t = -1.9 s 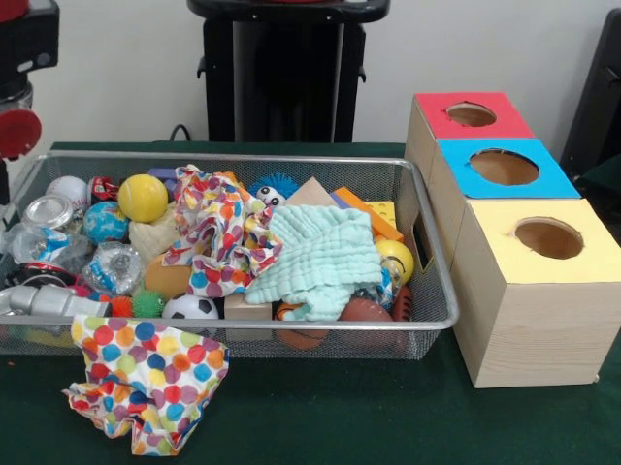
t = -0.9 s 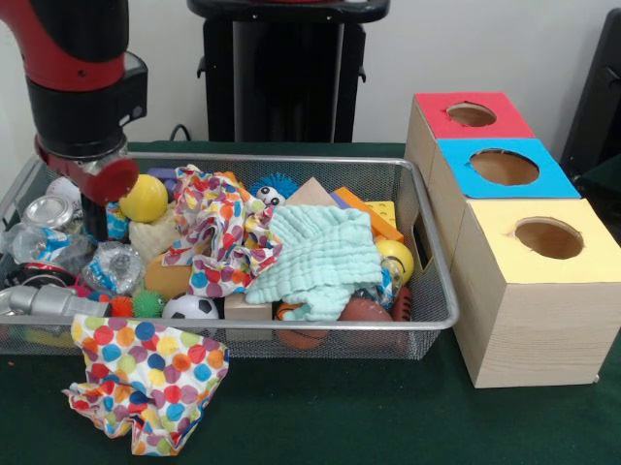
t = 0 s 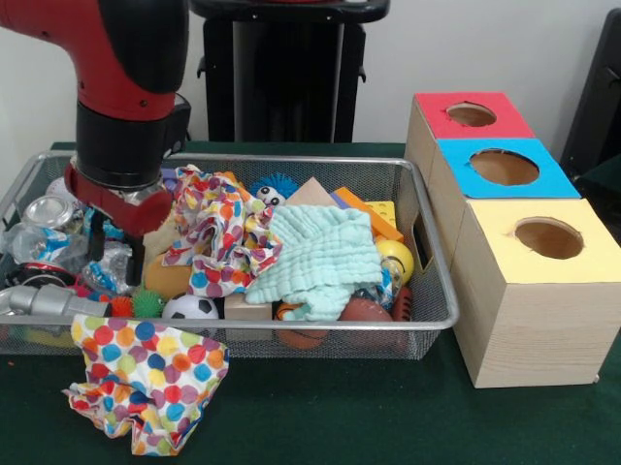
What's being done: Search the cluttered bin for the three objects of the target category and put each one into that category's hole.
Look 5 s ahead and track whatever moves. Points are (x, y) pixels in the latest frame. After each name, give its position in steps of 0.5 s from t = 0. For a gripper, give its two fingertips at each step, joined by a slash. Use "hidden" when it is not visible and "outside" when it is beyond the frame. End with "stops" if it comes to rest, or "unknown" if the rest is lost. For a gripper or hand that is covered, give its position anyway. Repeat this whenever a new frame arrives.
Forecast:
multicolored spiky caterpillar toy: (118, 304) (118, 304) (118, 304) (118, 305) (116, 307) (115, 310) (114, 311) (103, 310) (92, 288) (72, 241) (72, 213)
crushed plastic bottle: (114, 269) (114, 269) (114, 269) (108, 272) (99, 274) hidden hidden hidden hidden (102, 280) (103, 278)
gripper: (124, 283)/(96, 264) (135, 295)/(109, 277) (144, 286)/(121, 268) (136, 297)/(114, 278) (123, 335)/(101, 316) (114, 343)/(92, 323) (107, 346)/(84, 327) (89, 332)/(88, 332) (92, 304)/(91, 303) (76, 239)/(76, 238) (70, 212)/(70, 212)

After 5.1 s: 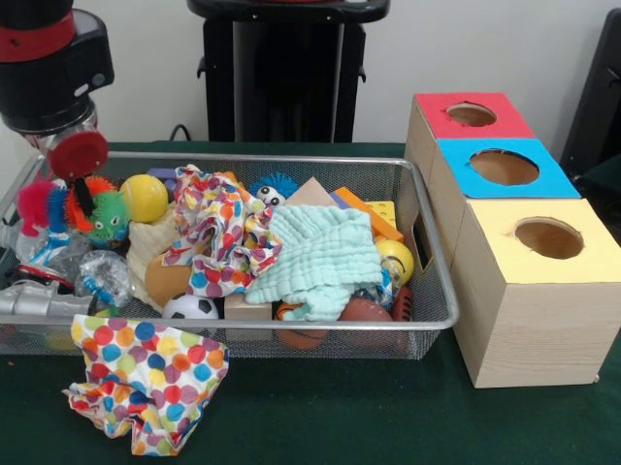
multicolored spiky caterpillar toy: (73, 208) (108, 216) (121, 245) (116, 253) stops
polka dot cloth: (221, 232) (221, 232) (221, 232) (221, 232) (221, 232) (221, 232) (221, 232) (221, 234) (223, 240) (229, 241) (238, 249)
cream cloth: (167, 244) (167, 244) (167, 244) (167, 244) (167, 244) (167, 244) (167, 244) (168, 244) (172, 241) (176, 237) (180, 233)
crushed plastic bottle: (104, 278) (104, 280) (105, 286) (105, 292) stops
gripper: (78, 208)/(78, 208) (113, 203)/(113, 203) (119, 224)/(93, 204) (108, 224)/(82, 203) (120, 172)/(98, 150) (148, 164)/(128, 142) (190, 193)/(169, 173) (239, 214)/(218, 196) (271, 250)/(249, 233) (279, 264)/(255, 250) (283, 266)/(263, 255)

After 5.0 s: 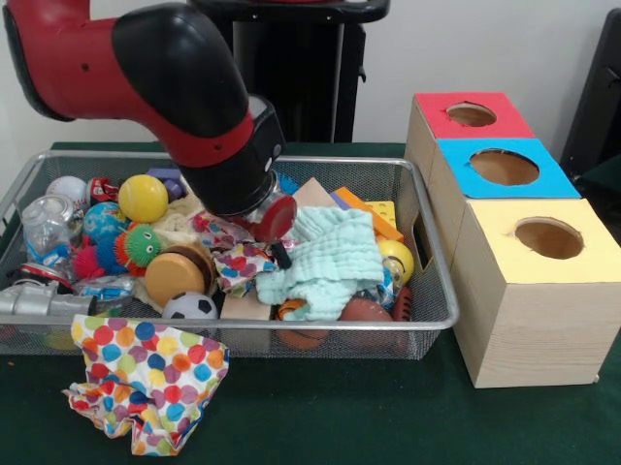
polka dot cloth: (238, 249) (244, 253) (200, 222) (107, 173) (38, 136) (8, 119) hidden hidden hidden (12, 128) (34, 146)
mint green cloth: (324, 262) (326, 263) (294, 256) (222, 244) (150, 234) (116, 217) (88, 204) (59, 201) (42, 208) (46, 222) (57, 230)
small soccer ball: (190, 317) (189, 317) (187, 317) (182, 317) (154, 314) stops
gripper: (283, 266)/(263, 255) (277, 273)/(277, 273) (230, 240)/(230, 240) (145, 197)/(145, 197) (63, 161)/(63, 161) (19, 140)/(19, 140) outside outside outside (5, 153)/(5, 153) (48, 169)/(48, 169)

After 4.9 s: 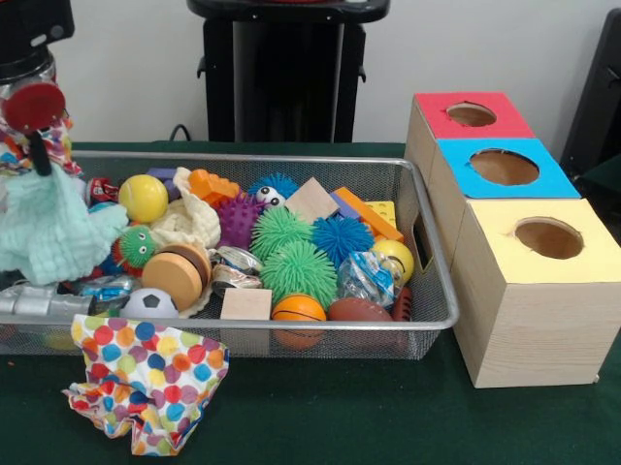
polka dot cloth: (27, 143) (51, 155) (75, 188) (51, 211) (41, 213) (45, 209) stops
mint green cloth: (50, 228) (73, 236) (91, 254) (95, 264) (90, 255) (94, 258) stops
gripper: (56, 171)/(56, 171) (106, 194)/(106, 194) (106, 227)/(106, 227) (80, 232)/(59, 211) (78, 211)/(58, 188) (93, 144)/(74, 120) (82, 142)/(66, 119) (76, 178)/(58, 155) (103, 218)/(79, 195) (141, 217)/(121, 195) (170, 207)/(154, 184)

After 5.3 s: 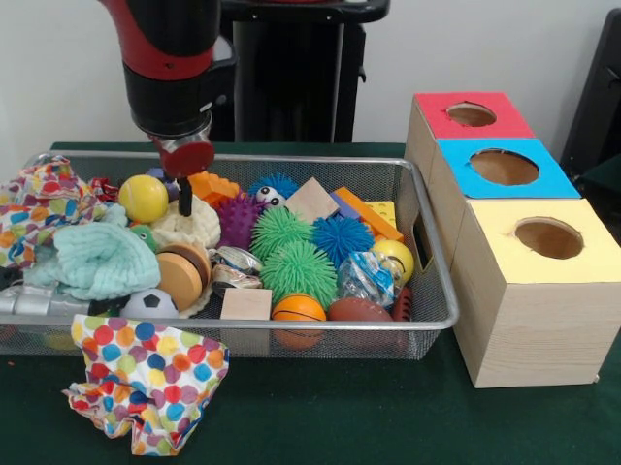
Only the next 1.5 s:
gripper: (181, 205)/(168, 181) (189, 195)/(177, 171) (193, 181)/(180, 156) (197, 183)/(186, 159)

